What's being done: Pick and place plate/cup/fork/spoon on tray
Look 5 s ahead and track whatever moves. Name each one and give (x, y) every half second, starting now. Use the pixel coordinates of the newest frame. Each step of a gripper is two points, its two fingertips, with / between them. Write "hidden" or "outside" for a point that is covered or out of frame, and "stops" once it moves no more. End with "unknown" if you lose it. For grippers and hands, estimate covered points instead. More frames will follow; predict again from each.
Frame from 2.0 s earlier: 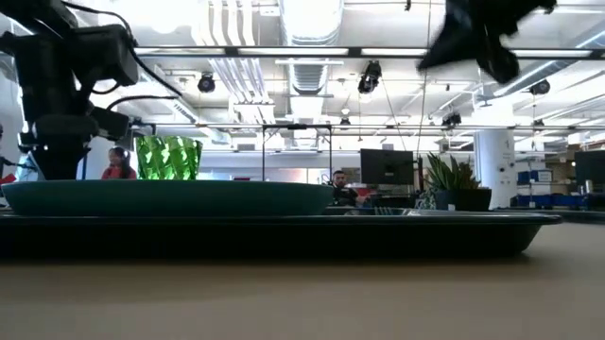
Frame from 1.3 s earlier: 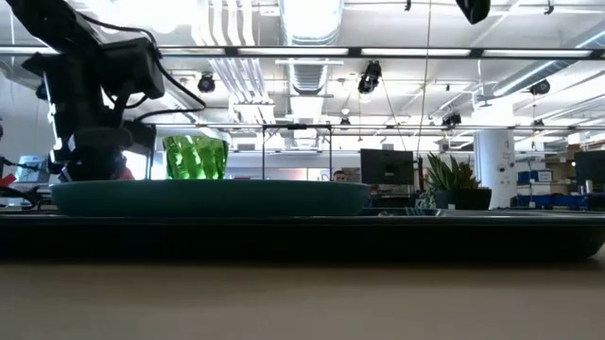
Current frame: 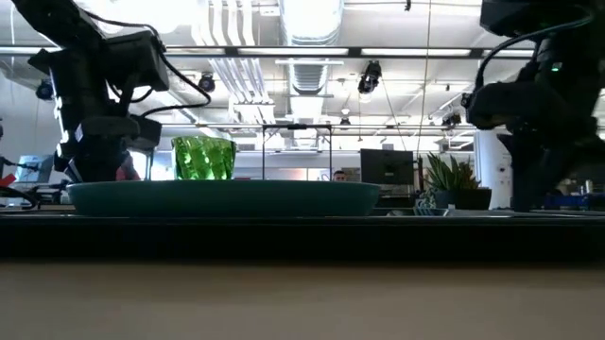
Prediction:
black tray: (304, 238) (310, 238) (312, 238) (303, 237) (296, 237) (292, 236) (288, 235) (288, 235) stops
teal plate: (223, 199) (235, 199) (240, 199) (223, 199) (213, 199) (209, 199) (205, 199) (209, 199) (216, 199) (222, 199) (231, 200)
metal fork: (430, 213) (436, 213) (440, 213) (432, 213) (426, 213) (421, 213) (416, 213) stops
robot's left gripper: (111, 213)/(111, 213) (131, 204)/(131, 204) (85, 211)/(85, 211) (82, 203)/(82, 203) (77, 203)/(77, 203) stops
robot's right gripper: (510, 251)/(510, 251) (492, 221)/(492, 221) (529, 251)/(529, 251) (518, 270)/(518, 270) (484, 258)/(484, 258) (454, 232)/(454, 232) (416, 212)/(416, 212) (416, 238)/(416, 238) (410, 232)/(410, 232) stops

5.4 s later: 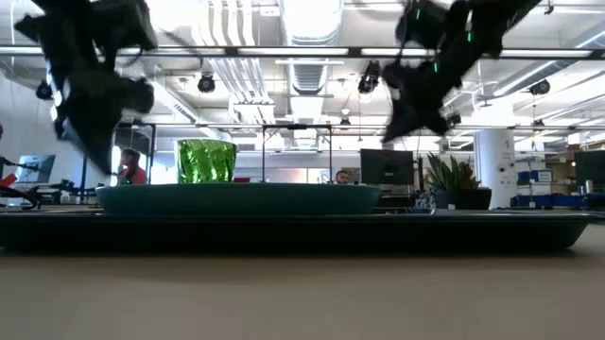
robot's left gripper: (108, 176)/(108, 176) (153, 48)/(153, 48) (110, 6)/(110, 6) (108, 9)/(108, 9) outside (131, 12)/(131, 12) (132, 32)/(132, 32) (132, 32)/(132, 32) (132, 32)/(132, 32) (133, 33)/(133, 33) (137, 45)/(137, 45)
robot's right gripper: (378, 162)/(378, 162) (388, 10)/(388, 10) outside outside outside outside (525, 11)/(525, 11) (528, 13)/(528, 13) (543, 23)/(543, 23) (553, 48)/(553, 48) (552, 48)/(552, 48)

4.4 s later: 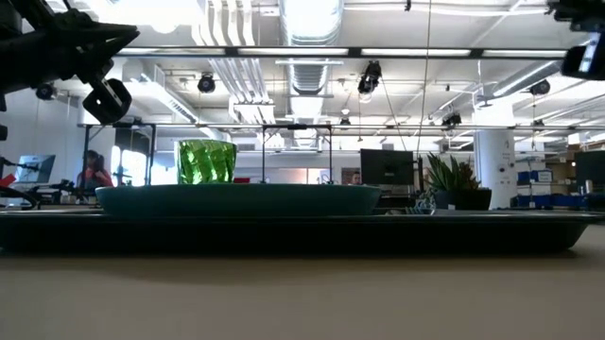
robot's left gripper: (133, 33)/(133, 33) (137, 44)/(137, 44) (137, 44)/(137, 44) (135, 42)/(135, 42) (134, 41)/(134, 41) (135, 48)/(135, 48) stops
robot's right gripper: (550, 37)/(550, 37) (552, 53)/(552, 53) (531, 41)/(530, 41) (519, 59)/(519, 59) (518, 99)/(518, 99) (517, 106)/(517, 106) stops

